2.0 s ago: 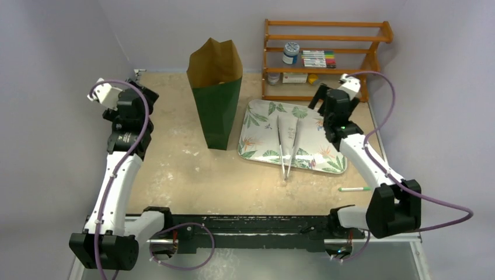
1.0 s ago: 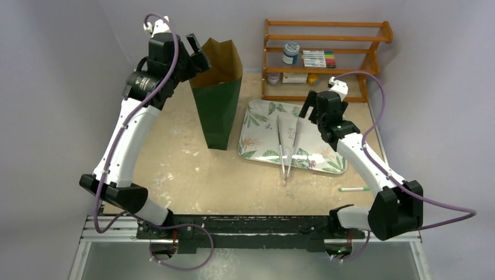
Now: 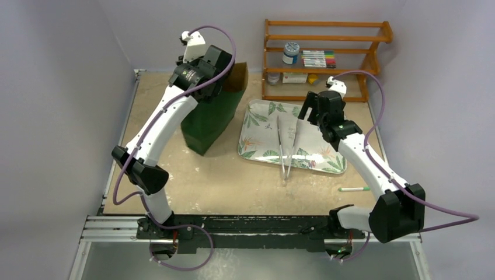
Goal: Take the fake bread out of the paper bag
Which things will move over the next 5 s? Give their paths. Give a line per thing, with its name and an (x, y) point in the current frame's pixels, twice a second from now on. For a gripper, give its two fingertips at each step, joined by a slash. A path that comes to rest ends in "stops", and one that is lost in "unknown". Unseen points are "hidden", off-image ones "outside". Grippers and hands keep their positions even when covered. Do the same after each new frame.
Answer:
green paper bag: (213, 107) (164, 109) (162, 130) (158, 131) (156, 132) (154, 134) (157, 136) (159, 137) stops
metal tongs: (288, 147) (288, 147) (287, 147) (286, 147) (283, 147) (277, 147) (273, 152) (268, 156) (255, 160) (242, 164) (221, 159)
robot's left gripper: (180, 78)/(180, 78) (148, 85)/(148, 85) (164, 117)/(164, 117) (173, 132)/(173, 132) (172, 135)/(172, 135) (175, 140)/(175, 140) (178, 148)/(181, 146) (183, 144)/(196, 138) (163, 147)/(173, 134) (148, 155)/(153, 140) (141, 177)/(146, 162)
robot's right gripper: (303, 110)/(323, 116) (291, 114)/(311, 118) (282, 144)/(301, 148) (274, 158)/(292, 161) (281, 154)/(289, 155) (274, 155)/(281, 155) (268, 163)/(275, 163) (269, 167)/(277, 165) (261, 171)/(269, 167) (246, 174)/(253, 169) (225, 173)/(231, 167)

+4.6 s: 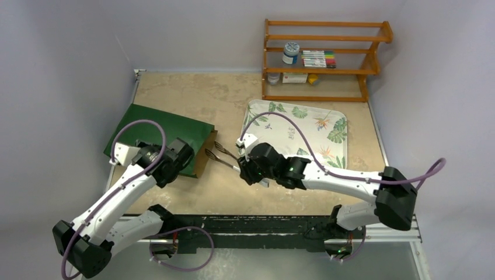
green paper bag: (160, 140) (159, 139) (155, 134) (156, 134) (160, 136) (179, 134) (196, 126) (199, 121) stops
metal tongs: (237, 165) (215, 156) (197, 145) (195, 152) (195, 164) (197, 159) (201, 149) (216, 154) (228, 159) (227, 156) (226, 152)
robot's left gripper: (145, 165)/(151, 150) (139, 179)/(143, 164) (133, 181)/(129, 167) (127, 190)/(122, 177) (122, 175)/(119, 162) (138, 151)/(141, 139) (149, 142)/(154, 130) stops
robot's right gripper: (241, 175)/(247, 170) (218, 169)/(223, 163) (205, 152)/(210, 147) (212, 144)/(217, 140) (199, 171)/(203, 166) (201, 178)/(206, 173) (206, 158)/(211, 154) (222, 163)/(228, 159) (230, 170)/(237, 166) (233, 161)/(240, 157) (228, 161)/(235, 156)

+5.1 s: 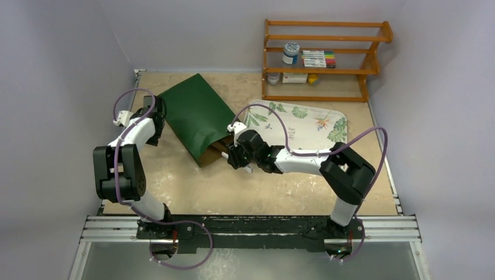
green paper bag: (199, 118) (195, 118) (190, 115) (188, 112) (188, 111) (190, 111) (191, 111) (192, 111) stops
metal tongs: (226, 152) (219, 146) (212, 142) (207, 138) (209, 138) (210, 145) (209, 146) (207, 148) (205, 148) (210, 153) (218, 156)
robot's left gripper: (152, 141)/(156, 129) (153, 141)/(156, 129) (154, 143)/(157, 131) (156, 142)/(159, 131) (157, 142)/(160, 130) (160, 144)/(163, 132) (161, 144)/(164, 132) (160, 144)/(164, 133) (160, 147)/(164, 136) (161, 147)/(164, 136) (161, 143)/(165, 131)
robot's right gripper: (229, 161)/(235, 156) (224, 154)/(231, 150) (215, 151)/(223, 146) (210, 148)/(217, 144) (214, 147)/(220, 144) (210, 148)/(220, 144) (205, 149)/(219, 143) (203, 159)/(217, 151) (205, 154)/(212, 151) (209, 159)/(215, 156) (216, 160)/(222, 158)

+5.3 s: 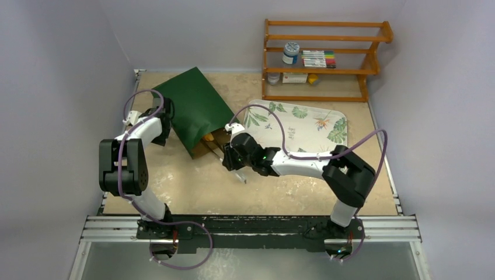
metal tongs: (224, 159) (232, 160) (235, 164) (242, 160) (257, 162) (273, 164) (287, 165) (300, 164) (307, 167) stops
fake croissant bread: (207, 135) (208, 138) (210, 139) (217, 136) (233, 137) (253, 135) (275, 137) (302, 137) (315, 142) (320, 144) (323, 144)
robot's left gripper: (161, 141)/(164, 129) (161, 141)/(164, 129) (163, 142)/(167, 130) (164, 141)/(167, 130) (164, 137)/(168, 126) (164, 135)/(168, 124) (165, 134)/(169, 123) stops
robot's right gripper: (224, 163)/(229, 160) (231, 163)/(236, 161) (234, 168)/(239, 165) (241, 163)/(246, 161) (256, 166)/(262, 164) (273, 167)/(280, 167) (283, 165)/(290, 166) (297, 163)/(303, 167) (306, 171)/(310, 176) (308, 171)/(312, 177) (309, 172)/(315, 181)

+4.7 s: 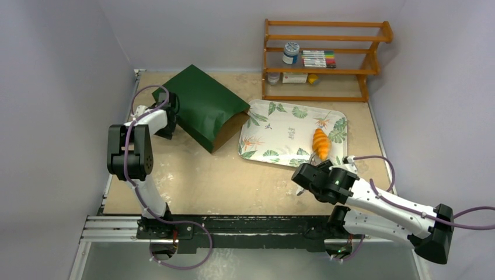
metal tongs: (309, 169) (310, 170) (310, 171) (300, 181) (279, 178) (254, 171) (239, 154) (227, 135) (224, 130) (221, 126) (219, 123)
robot's left gripper: (168, 135)/(172, 124) (169, 135)/(172, 124) (168, 133)/(172, 122) (168, 130)/(171, 119) (164, 131)/(168, 119) (153, 129)/(156, 117) (148, 105)/(151, 91) (149, 108)/(153, 95) stops
robot's right gripper: (308, 171)/(312, 178) (309, 172)/(314, 181) (305, 171)/(312, 181) (293, 179)/(301, 187) (275, 181)/(285, 186) (247, 175)/(258, 173) (242, 152)/(253, 149) (227, 139)/(236, 136) (223, 132)/(232, 129) (219, 125)/(228, 123) (217, 121)/(224, 119)

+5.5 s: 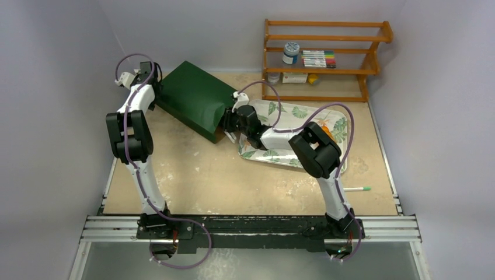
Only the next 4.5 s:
green paper bag: (197, 101) (199, 106) (200, 110) (202, 112) stops
metal tongs: (217, 121) (219, 127) (221, 133) (225, 142) (224, 148) (220, 150) (217, 148) (215, 144) stops
robot's left gripper: (151, 106)/(156, 93) (152, 106)/(157, 94) (162, 96)/(168, 83) (173, 85)/(180, 73) (182, 93)/(189, 82) stops
robot's right gripper: (219, 121)/(223, 120) (221, 127)/(225, 127) (222, 136)/(227, 136) (222, 147)/(227, 146) (225, 153)/(231, 152) (218, 155)/(228, 155) (208, 149)/(218, 149) (214, 140)/(217, 140) (213, 141)/(222, 142) (206, 144)/(218, 144)

